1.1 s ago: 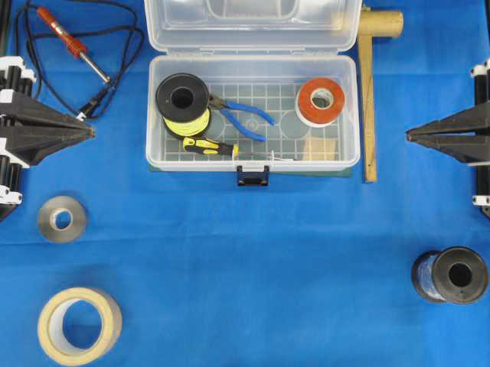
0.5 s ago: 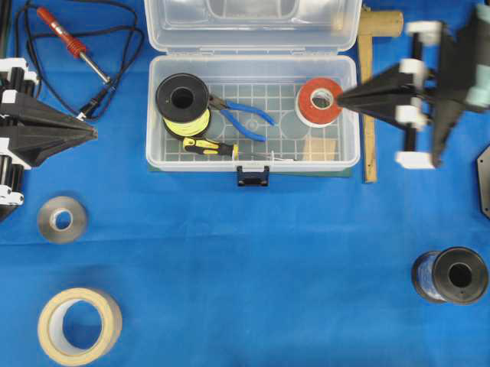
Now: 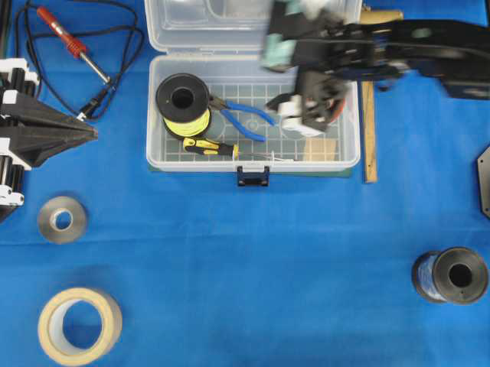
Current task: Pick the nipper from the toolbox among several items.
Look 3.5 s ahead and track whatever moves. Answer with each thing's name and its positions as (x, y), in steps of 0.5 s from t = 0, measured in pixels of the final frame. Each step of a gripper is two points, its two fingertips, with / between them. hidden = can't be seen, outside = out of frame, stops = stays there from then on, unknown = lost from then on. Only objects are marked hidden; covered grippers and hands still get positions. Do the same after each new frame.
blue-handled nipper: (239, 115) (239, 115) (240, 113) (245, 116) (237, 219) (240, 253) (242, 255) (243, 255)
robot's right gripper: (266, 109)/(279, 66) (244, 122)/(256, 85) (247, 112)/(251, 103) (256, 91)/(260, 80) (256, 219)/(256, 206) (256, 254)/(257, 243) (260, 268)/(265, 228) (315, 238)/(314, 187)

